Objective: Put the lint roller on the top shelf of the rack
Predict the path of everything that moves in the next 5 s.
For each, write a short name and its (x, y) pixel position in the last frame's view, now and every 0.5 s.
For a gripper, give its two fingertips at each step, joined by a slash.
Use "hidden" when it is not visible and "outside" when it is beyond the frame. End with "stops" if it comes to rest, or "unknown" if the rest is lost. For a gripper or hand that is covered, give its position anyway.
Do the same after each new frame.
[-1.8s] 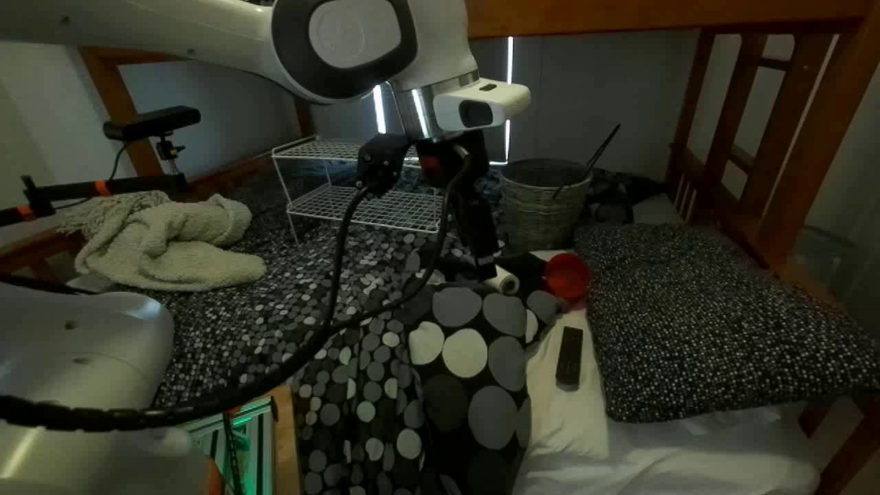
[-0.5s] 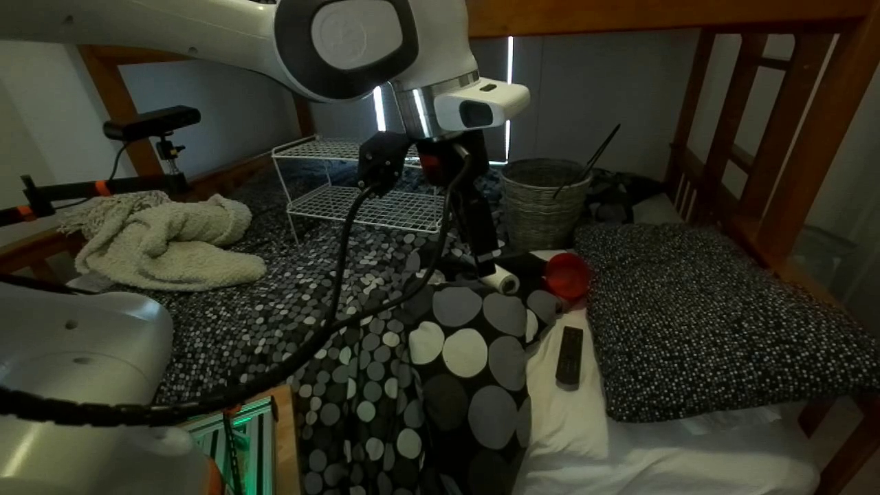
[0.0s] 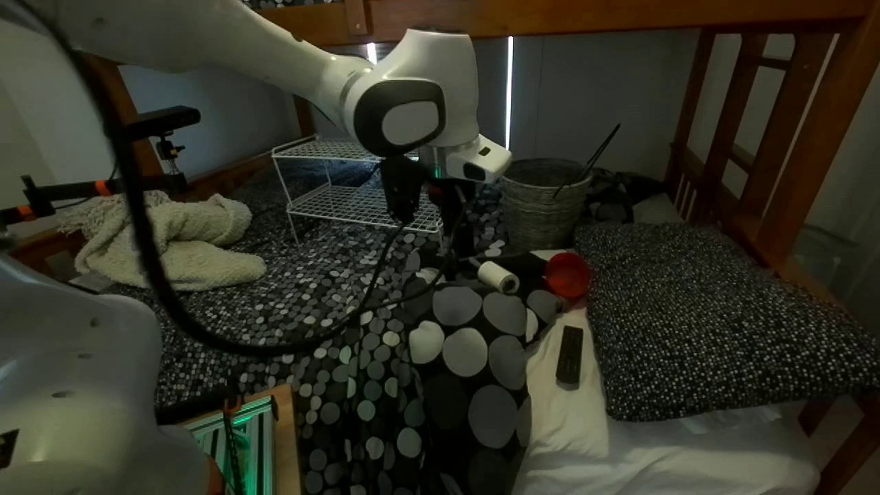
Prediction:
gripper: (464, 268)/(451, 238) (458, 250)/(454, 221) (460, 249)/(464, 221) (457, 258)/(472, 236) (452, 250)/(470, 232) (458, 258)/(475, 239) (472, 262)/(484, 248) (467, 269)/(481, 253) (473, 274)/(482, 265) (474, 256)/(479, 251) (471, 219)/(475, 213)

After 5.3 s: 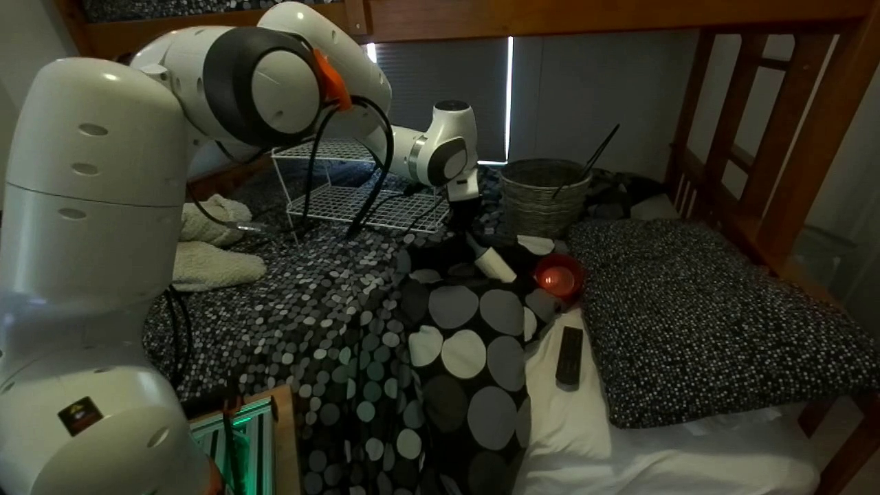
white lint roller: (488, 258) (481, 279) (477, 279) (477, 279) (477, 279) (475, 271) (472, 235) (458, 197) (444, 158) (434, 135) (429, 132)
gripper: (464, 237)/(469, 232) (456, 269)/(462, 264) (445, 277)/(463, 266) (443, 278)/(462, 263) (443, 280)/(453, 272) (449, 267)/(454, 262) (458, 215)/(462, 210) (460, 169)/(462, 162) (433, 141)/(432, 135) (413, 128)/(409, 124) (414, 124)/(410, 120)

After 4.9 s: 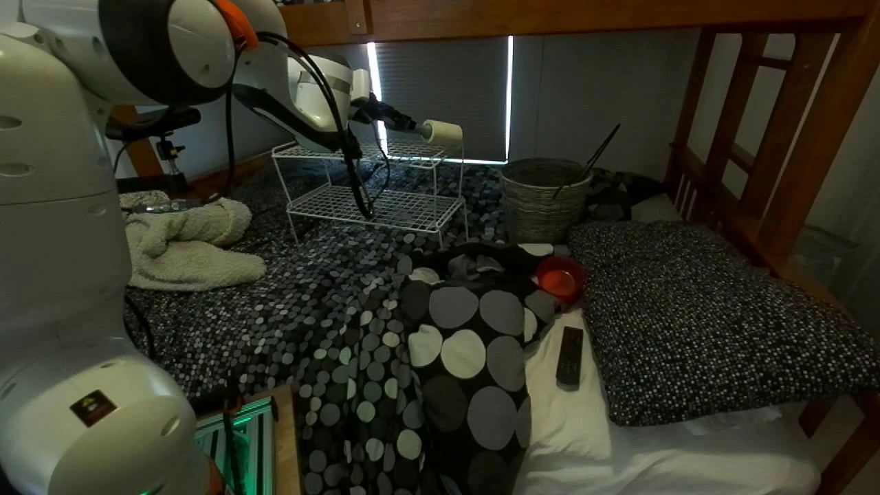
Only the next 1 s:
gripper: (414, 124)/(410, 120) (404, 140)/(400, 137) (400, 143)/(395, 140)

